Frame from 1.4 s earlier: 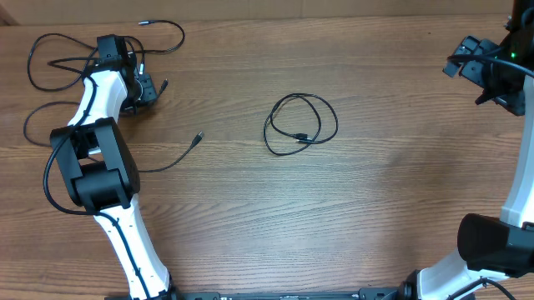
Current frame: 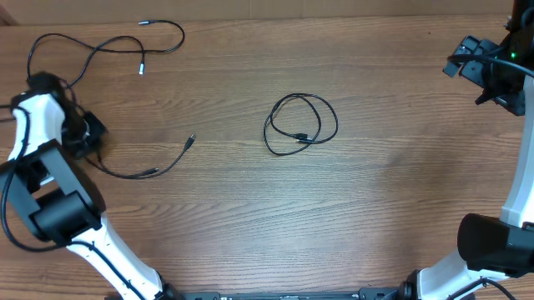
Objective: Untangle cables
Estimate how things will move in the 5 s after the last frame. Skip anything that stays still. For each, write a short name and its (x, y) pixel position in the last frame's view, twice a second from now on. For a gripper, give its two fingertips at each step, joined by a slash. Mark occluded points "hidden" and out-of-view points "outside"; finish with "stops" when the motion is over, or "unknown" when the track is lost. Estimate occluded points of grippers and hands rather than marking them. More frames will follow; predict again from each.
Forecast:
thin black USB cable: (107, 150) (104, 153) (102, 156) (100, 159) (99, 161) (99, 163) (100, 156) (103, 144) (106, 132) stops
robot's left gripper: (101, 143)/(101, 143) (113, 123)/(113, 123) (77, 140)/(77, 140) (60, 154)/(61, 153) (49, 171)/(53, 166) (80, 194)/(80, 194) (95, 173)/(95, 173) (108, 146)/(108, 146) (111, 149)/(111, 149) (107, 171)/(107, 171) (129, 170)/(129, 170)

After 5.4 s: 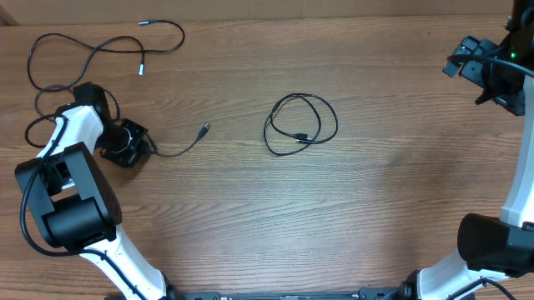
thin black USB cable: (110, 126) (113, 120) (117, 113) (117, 113) (117, 113) (116, 113) (114, 113) (112, 117) (109, 128) (107, 136) (107, 136)
robot's left gripper: (150, 152)/(150, 152) (152, 124)/(152, 124) (116, 79)/(117, 78) (108, 89)/(108, 89) (107, 99)/(107, 99) (88, 111)/(88, 111) (78, 114)/(78, 114) (62, 125)/(62, 124) (44, 148)/(44, 148) (35, 157)/(36, 157) (32, 135)/(32, 135)

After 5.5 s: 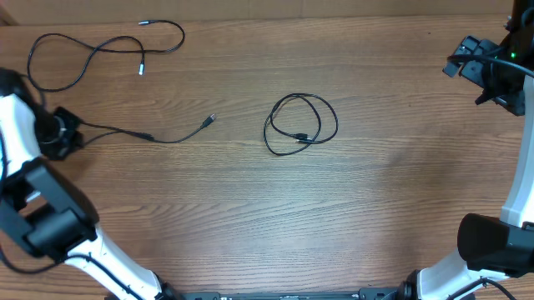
thin black USB cable: (107, 136) (107, 136) (107, 135) (110, 130) (110, 129) (110, 129) (110, 129) (110, 128) stops
robot's left gripper: (86, 146)/(86, 146) (141, 147)/(141, 147) (137, 138)/(137, 138) (140, 124)/(140, 123) (104, 126)/(104, 126) (46, 174)/(46, 174) (45, 170)/(45, 169) (50, 156)/(50, 156) (42, 137)/(42, 137) (68, 89)/(68, 86) (203, 91)/(229, 82)

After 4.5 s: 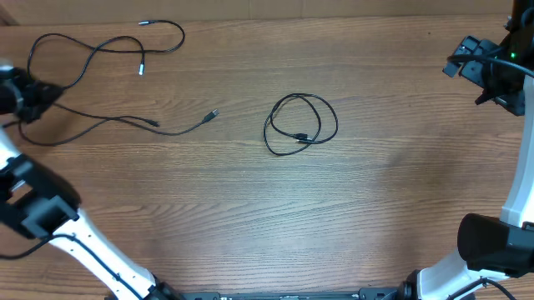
black cable with large USB plug: (300, 124) (300, 124) (302, 125) (294, 106) (279, 95) (271, 91) (274, 93) (277, 95) (273, 91) (271, 90) (276, 104)
robot's left gripper: (68, 89)/(68, 86) (203, 91)/(229, 82) (268, 113)/(290, 117) (275, 108)/(276, 108) (274, 57)/(275, 57) (267, 56)/(267, 56) (266, 27)/(266, 27) (250, 8)/(250, 7) (233, 1)/(233, 1) (251, 3)/(251, 3) (222, 33)/(222, 33)
robot's right gripper: (453, 72)/(500, 99) (452, 72)/(500, 99) (452, 72)/(500, 99) (452, 72)/(500, 99) (452, 72)/(500, 99) (452, 72)/(500, 99) (408, 56)/(443, 83) (300, 88)/(325, 81) (298, 75)/(322, 52) (277, 67)/(295, 48) (290, 69)/(290, 69)

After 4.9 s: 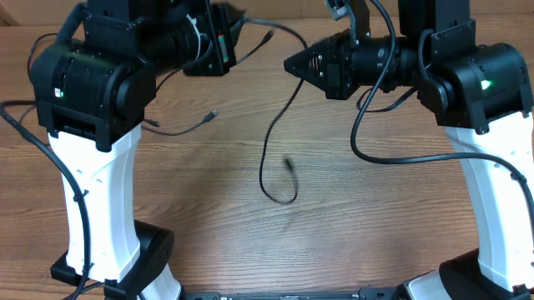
black cable with large USB plug: (272, 98) (291, 126) (299, 144) (300, 156) (292, 148) (286, 151) (288, 148) (285, 138) (269, 118) (263, 127) (202, 112)
robot's left gripper: (236, 22)/(235, 22) (187, 65)/(191, 29) (191, 70)/(220, 39) (229, 75)/(249, 54) (269, 92)/(291, 73) (276, 96)/(296, 77) (283, 92)/(292, 82) (278, 82)/(278, 82) (266, 77)/(267, 76) (247, 69)/(248, 68) (187, 57)/(188, 57)
robot's right gripper: (290, 66)/(290, 66) (291, 71)/(291, 71) (294, 86)/(294, 86) (300, 111)/(300, 111) (289, 114)/(289, 114) (282, 106)/(282, 106) (280, 106)/(280, 106) (283, 103)/(286, 101) (319, 84)/(353, 91) (372, 79)/(412, 96) (379, 80)/(421, 96)

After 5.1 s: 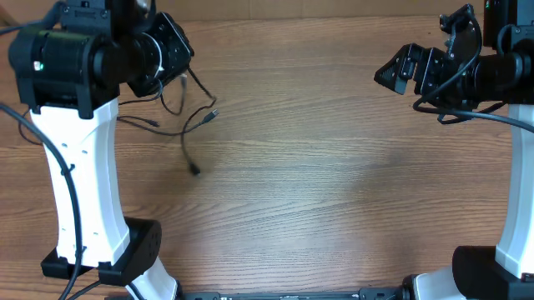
black cable with large USB plug: (187, 107) (198, 114) (168, 158) (135, 194) (101, 199) (85, 204) (66, 204) (65, 206) (64, 207) (56, 210) (48, 212)
robot's left gripper: (188, 60)/(188, 60) (167, 86)/(167, 86) (158, 138)/(159, 138) (98, 152)/(98, 151) (46, 169)/(46, 169) (26, 186)/(26, 186) outside (0, 192)/(11, 155) (10, 183)/(10, 183) outside outside

